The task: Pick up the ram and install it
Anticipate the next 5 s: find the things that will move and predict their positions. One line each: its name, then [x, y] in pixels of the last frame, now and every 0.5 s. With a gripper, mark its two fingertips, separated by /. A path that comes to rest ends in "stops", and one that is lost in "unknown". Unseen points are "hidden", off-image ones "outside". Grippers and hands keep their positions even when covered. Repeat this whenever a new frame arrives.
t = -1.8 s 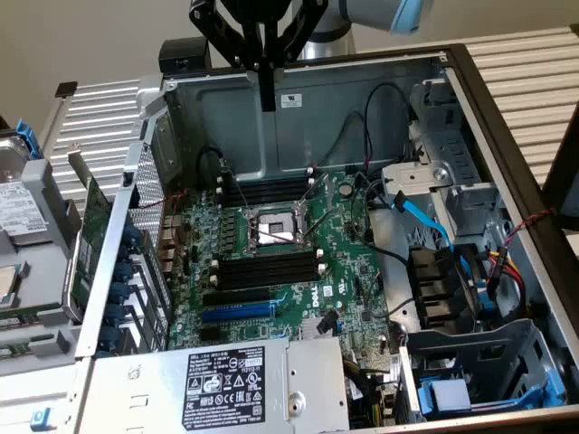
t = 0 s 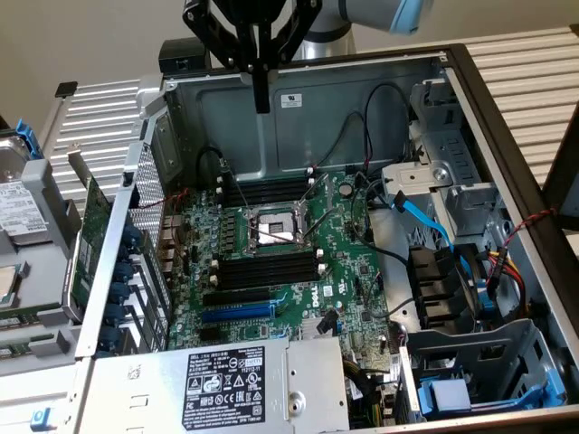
black two-finger gripper: [260, 112]/[267, 112] [239, 116]/[246, 116] [219, 120]/[226, 120] [198, 124]/[204, 123] [175, 128]/[182, 127] [153, 132]/[159, 131] [130, 136]/[137, 135] [107, 140]/[114, 139] [84, 145]/[91, 144] [60, 150]/[67, 148] [36, 155]/[43, 153]

